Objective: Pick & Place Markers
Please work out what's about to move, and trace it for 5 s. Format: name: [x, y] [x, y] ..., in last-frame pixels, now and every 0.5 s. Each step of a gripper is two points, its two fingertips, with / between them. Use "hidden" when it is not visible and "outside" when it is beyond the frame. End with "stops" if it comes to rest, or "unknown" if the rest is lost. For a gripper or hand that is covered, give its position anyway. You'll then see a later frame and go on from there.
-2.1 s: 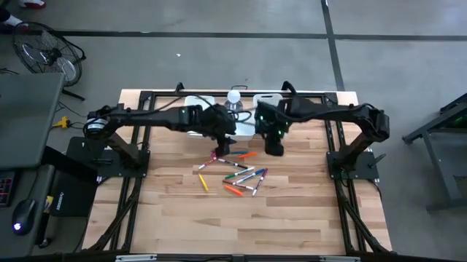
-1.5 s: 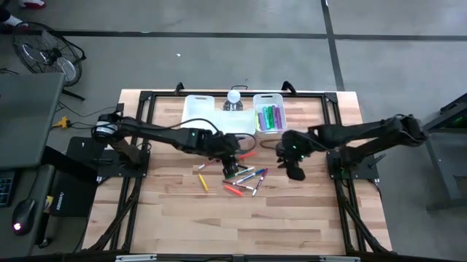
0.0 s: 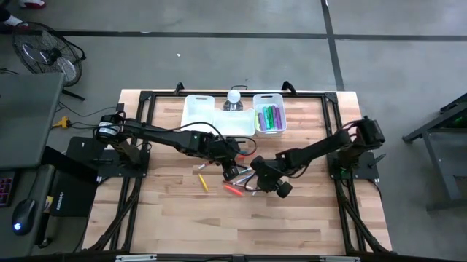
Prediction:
white marker with purple cap: [260, 182] [259, 183] [256, 181] [252, 174] hidden hidden hidden hidden hidden [182, 162] [189, 166]
robot's left gripper: [235, 158]/[238, 165] [235, 158]/[238, 165] [235, 158]/[238, 165] [226, 147]/[230, 154] [219, 136]/[222, 142] [226, 130]/[228, 136] [229, 125]/[230, 132] [231, 120]/[233, 127] [231, 121]/[233, 128] [212, 129]/[216, 135] [193, 146]/[199, 149]
robot's right gripper: [264, 188]/[258, 182] [266, 187]/[262, 182] [266, 184]/[266, 184] [267, 181]/[267, 180] [256, 167]/[255, 166] [239, 137]/[239, 137] [237, 127]/[237, 126] [235, 127]/[235, 127] [236, 128]/[236, 128] [245, 134]/[245, 134] [252, 137]/[252, 137]

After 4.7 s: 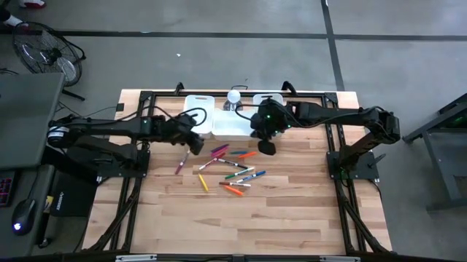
white marker with purple cap: [182, 162] [193, 169] [198, 171] [197, 171] [196, 170] [199, 166] [204, 161] [209, 155] [213, 168] [209, 180] [209, 180]
robot's left gripper: [200, 136]/[204, 140] [194, 152]/[200, 155] [203, 157]/[209, 160] [198, 160]/[204, 164] [197, 164]/[199, 166] [197, 165]/[197, 166] [200, 159]/[200, 159] [205, 131]/[205, 131] [196, 110]/[196, 110] [198, 112]/[198, 112] [200, 121]/[200, 121]
robot's right gripper: [252, 137]/[252, 137] [253, 138]/[253, 138] [255, 139]/[255, 139] [256, 141]/[256, 141] [258, 143]/[258, 143] stops

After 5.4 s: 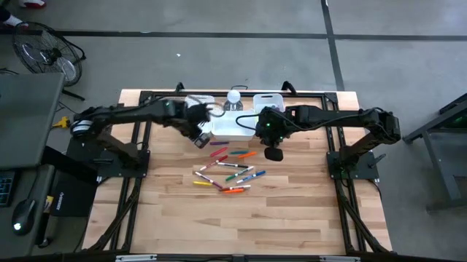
robot's left gripper: [196, 133]/[198, 135] [200, 153]/[202, 155] [205, 168]/[208, 173] [207, 169]/[205, 181] [204, 170]/[201, 180] [205, 171]/[201, 179] [206, 174]/[202, 181] [206, 176]/[202, 183] [202, 178]/[198, 185] [200, 181]/[198, 184] [201, 181]/[200, 182]
robot's right gripper: [262, 144]/[262, 144] [262, 145]/[262, 145] [264, 147]/[264, 147] [268, 154]/[268, 154] [268, 163]/[268, 163] [270, 170]/[270, 170] stops

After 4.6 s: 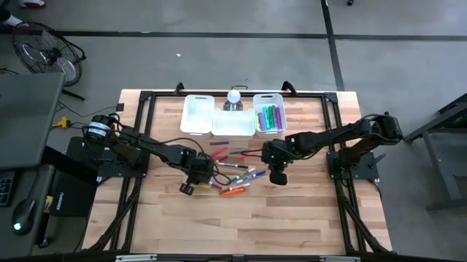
white marker with purple cap: [208, 180] [208, 180] [216, 170] [208, 125] [202, 115] [200, 112] [202, 114] [201, 116] [200, 117] stops
robot's left gripper: [200, 182]/[199, 183] [203, 180]/[202, 181] [213, 171]/[213, 172] [203, 132]/[204, 133] [195, 114]/[196, 115] [195, 119]/[196, 120] [196, 122]/[197, 122] [195, 120]/[200, 122] [196, 118]/[200, 122] [201, 144]/[205, 149] [205, 162]/[207, 168]
robot's right gripper: [269, 169]/[269, 169] [268, 169]/[268, 169] [268, 169]/[268, 169] [271, 169]/[271, 169] [270, 160]/[270, 160] [271, 156]/[271, 156] [271, 157]/[271, 157] [271, 157]/[271, 157] [273, 158]/[273, 158] [282, 151]/[282, 151] [286, 150]/[286, 150]

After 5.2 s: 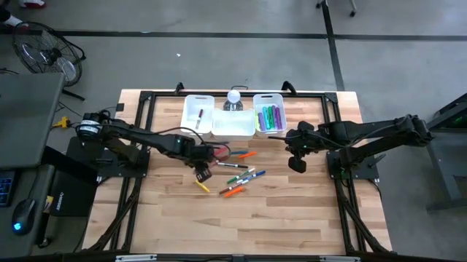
white marker with red cap: [213, 163] [213, 163] [213, 163] [213, 163] [213, 163] [214, 163] [215, 164] hidden hidden [208, 136] [201, 111]
robot's left gripper: [205, 163]/[207, 168] [207, 161]/[210, 169] [206, 164]/[209, 171] [204, 163]/[208, 171] [203, 162]/[207, 169] [205, 166]/[207, 171] [206, 170]/[206, 171] [207, 170]/[207, 170] [209, 165]/[209, 165] [202, 133]/[202, 133] [196, 116]/[197, 117]

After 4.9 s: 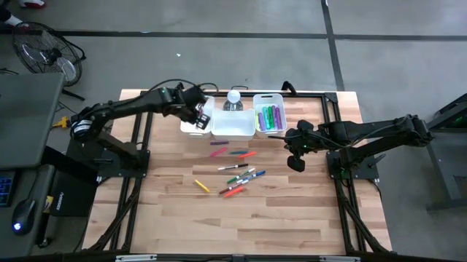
white marker with red cap: [201, 111] [201, 108] [202, 111] [203, 115] [208, 117] hidden hidden [211, 119] stops
robot's left gripper: [196, 117]/[197, 117] [197, 115]/[198, 115] [199, 119]/[199, 119] [198, 122]/[200, 122] [198, 122]/[201, 122] [203, 123]/[205, 124] [216, 140]/[217, 143] [225, 149]/[226, 157] [227, 160]/[228, 169] stops
robot's right gripper: [285, 148]/[285, 148] [285, 147]/[285, 147] [285, 147]/[285, 147] [285, 147]/[285, 147] [285, 147]/[285, 147] [285, 147]/[285, 147] [285, 147]/[285, 147] [287, 148]/[287, 148] [291, 156]/[291, 156] stops

